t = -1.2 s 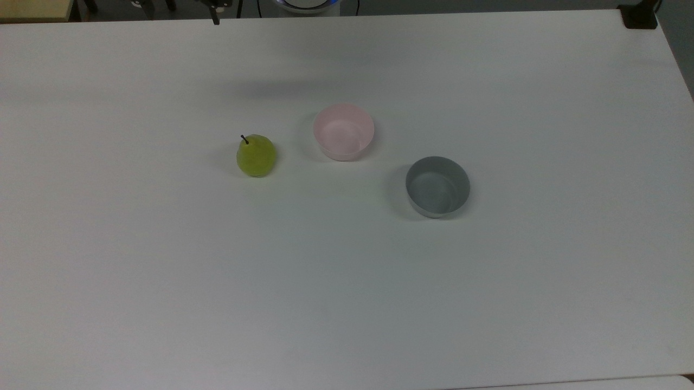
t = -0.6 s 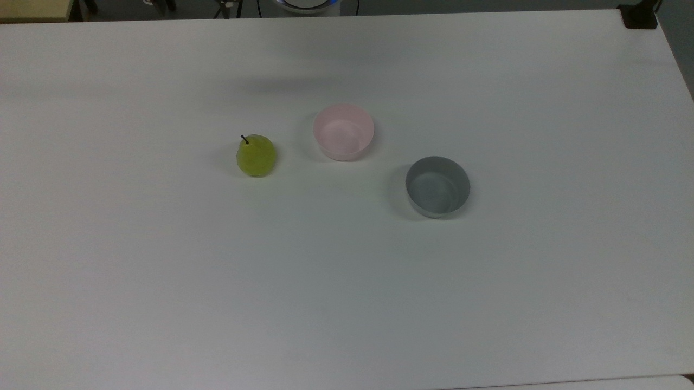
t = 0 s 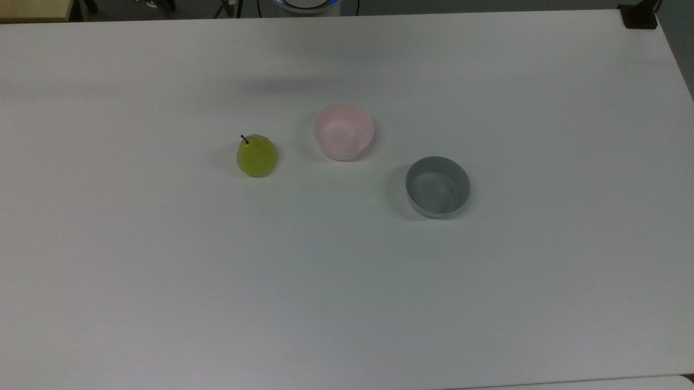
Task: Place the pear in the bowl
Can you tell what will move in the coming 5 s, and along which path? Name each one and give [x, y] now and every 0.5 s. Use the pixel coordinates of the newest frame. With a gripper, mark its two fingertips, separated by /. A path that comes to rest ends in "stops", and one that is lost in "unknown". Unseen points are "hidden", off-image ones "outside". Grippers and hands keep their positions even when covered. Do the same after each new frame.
green pear: [257, 156] [257, 156] [257, 156] [257, 156] [257, 156] [257, 156] [257, 156] [248, 133] [243, 108] [282, 104] [338, 106]
gripper: [174, 11]/[231, 11] [166, 8]/[224, 8] [211, 26]/[268, 20] [209, 72]/[263, 66] [227, 122]/[275, 115] [235, 143]/[280, 136] [235, 150]/[276, 143] [234, 148]/[269, 143] [217, 93]/[259, 89] [261, 101]/[301, 96] [324, 99]/[362, 91]

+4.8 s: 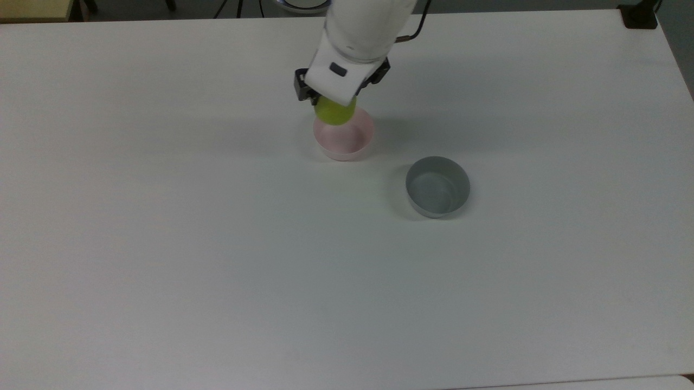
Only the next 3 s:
green pear: [335, 103] [343, 113] [343, 128] [339, 134] stops
gripper: [314, 100]/[352, 93] [326, 110]/[361, 102] [328, 121]/[360, 113] [324, 126]/[365, 115] [324, 121]/[368, 110] [277, 68]/[331, 62] [181, 26]/[239, 31]

